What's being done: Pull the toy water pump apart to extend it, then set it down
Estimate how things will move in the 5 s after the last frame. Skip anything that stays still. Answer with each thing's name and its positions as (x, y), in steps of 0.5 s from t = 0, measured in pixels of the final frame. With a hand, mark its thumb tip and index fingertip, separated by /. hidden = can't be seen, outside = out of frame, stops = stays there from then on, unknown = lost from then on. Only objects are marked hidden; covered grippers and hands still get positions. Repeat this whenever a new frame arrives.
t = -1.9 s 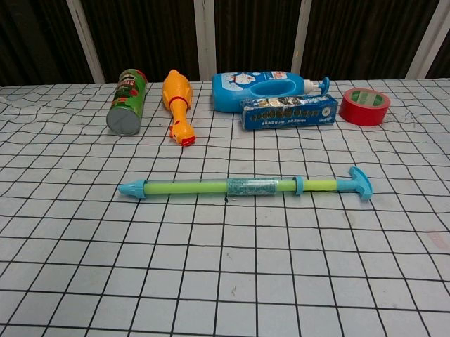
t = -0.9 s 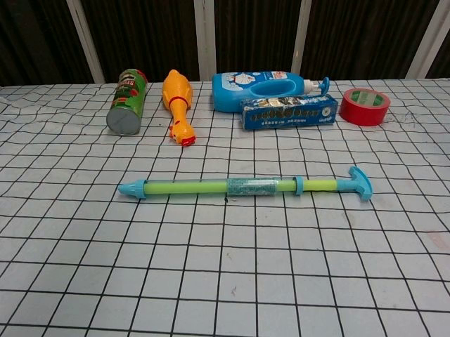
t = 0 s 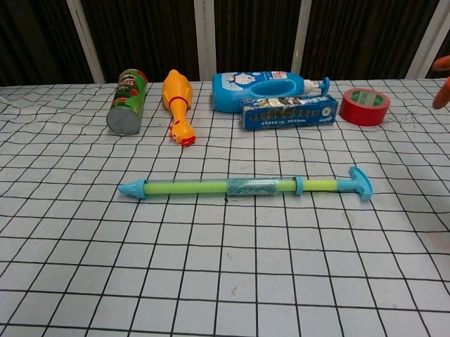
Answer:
blue and green toy water pump: (247, 186) (247, 186) (247, 186) (247, 186) (247, 186) (249, 183) (258, 165) (275, 143) (285, 137) (292, 136) (294, 138)
right robot hand with orange fingertips: (449, 144)/(436, 107) (365, 190)/(349, 157) (346, 198)/(334, 169) (338, 197)/(330, 176) (339, 194)/(334, 179) (343, 186)/(340, 174) (351, 159)/(348, 147) (366, 127)/(364, 114) (376, 121)/(374, 108) (385, 119)/(382, 107) (388, 122)/(385, 109)
left robot hand with black fingers: outside outside outside outside outside outside outside outside (20, 133)/(38, 85) (89, 151)/(101, 115) (139, 161)/(145, 136)

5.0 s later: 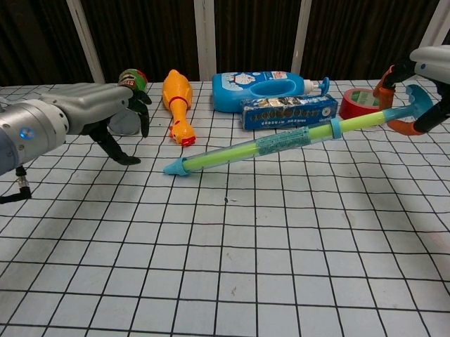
blue and green toy water pump: (294, 138) (295, 139) (298, 138) (300, 137) (296, 129) (288, 121) (280, 117) (273, 110) (266, 108) (263, 108) (262, 108)
right robot hand with orange fingertips: (388, 122)/(385, 109) (390, 124)/(387, 111) (393, 122)/(389, 109) (394, 123)/(390, 109) (398, 118)/(396, 103) (401, 113)/(400, 97) (410, 107)/(410, 91) (430, 104)/(431, 88) (442, 107)/(444, 91) (449, 110)/(449, 94) (449, 110)/(449, 94)
left robot hand with black fingers: (139, 161)/(145, 136) (170, 175)/(175, 150) (183, 181)/(188, 156) (186, 176)/(189, 155) (178, 163)/(179, 145) (157, 151)/(158, 133) (136, 147)/(138, 128) (107, 137)/(108, 118) (80, 129)/(83, 110) (67, 126)/(70, 106) (59, 126)/(62, 106)

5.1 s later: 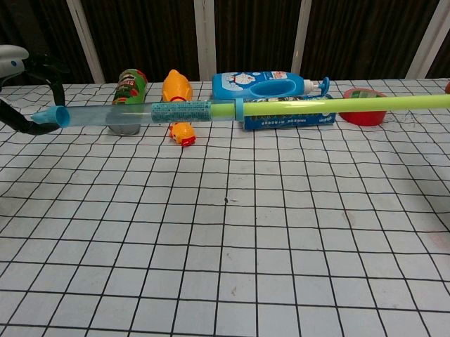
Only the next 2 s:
blue and green toy water pump: (262, 108) (264, 112) (267, 190) (270, 215) (271, 220)
right robot hand with orange fingertips: (449, 110)/(449, 94) outside (449, 144)/(441, 91) outside outside
left robot hand with black fingers: (58, 126)/(60, 106) (56, 130)/(59, 110) (58, 161)/(82, 106) (38, 165)/(66, 88) outside

